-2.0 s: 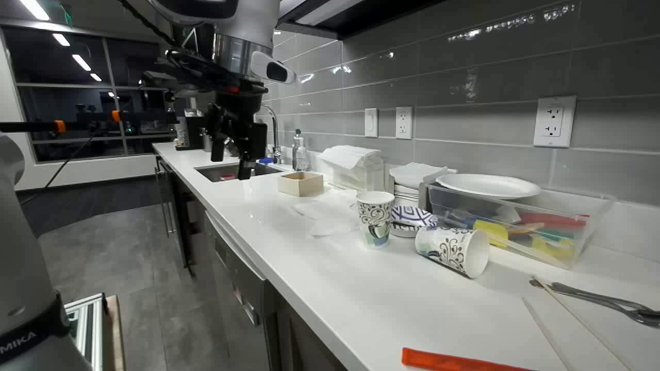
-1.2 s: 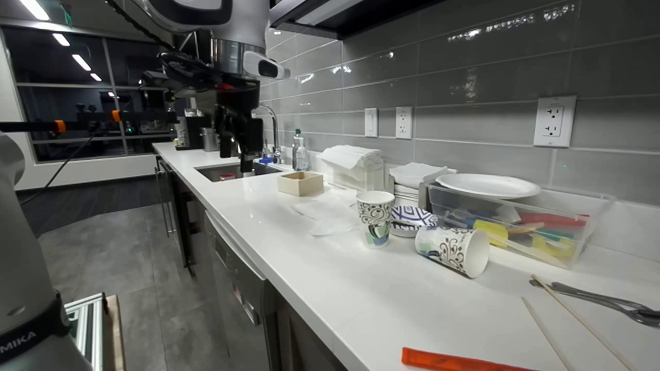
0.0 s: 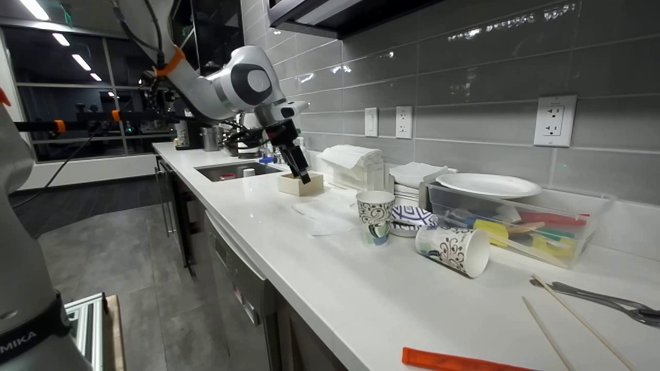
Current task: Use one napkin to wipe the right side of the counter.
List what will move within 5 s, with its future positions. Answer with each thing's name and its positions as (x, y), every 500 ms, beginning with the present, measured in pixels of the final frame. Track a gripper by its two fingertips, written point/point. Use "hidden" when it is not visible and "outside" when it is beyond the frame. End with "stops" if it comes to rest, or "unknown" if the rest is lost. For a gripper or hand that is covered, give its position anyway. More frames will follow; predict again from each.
white paper napkin: (327, 216) (327, 216) (327, 216) (315, 223) (303, 230) (296, 236) (313, 242) (335, 243) (353, 249) (367, 272) (394, 300)
gripper: (307, 182)/(298, 176) (324, 199)/(314, 193) (333, 216)/(325, 209) (335, 215)/(331, 213) (319, 220)/(318, 220) (302, 216)/(302, 216) (326, 220)/(326, 220) (358, 222)/(358, 222) (357, 222)/(357, 222) (375, 249)/(375, 249) (395, 288)/(394, 288)

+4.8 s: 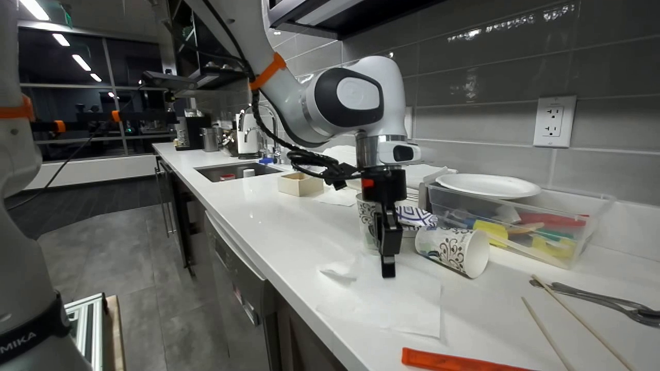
white paper napkin: (384, 295) (410, 307) (417, 312) (424, 317) (431, 319) (438, 321) (433, 330) (435, 328) (429, 330) (384, 299) (305, 247)
gripper: (389, 274)/(389, 274) (414, 297)/(414, 297) (443, 293)/(443, 293) (429, 296)/(428, 295) (457, 325)/(457, 325) (446, 308)/(446, 308) (438, 314)/(438, 314) (442, 313)/(441, 313) (430, 308)/(429, 308) (401, 270)/(400, 270) (316, 215)/(315, 214)

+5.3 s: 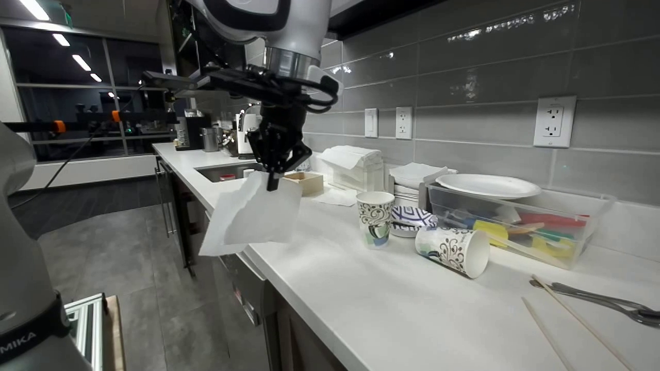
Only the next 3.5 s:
white paper napkin: (252, 212) (247, 208) (263, 202) (280, 199) (298, 205) (310, 213) stops
gripper: (271, 190)/(270, 189) (261, 187)/(260, 187) (266, 180)/(265, 180) (282, 179)/(282, 178) (300, 192)/(300, 192) (309, 197)/(304, 195) (315, 182)/(300, 179) (304, 154)/(287, 152)

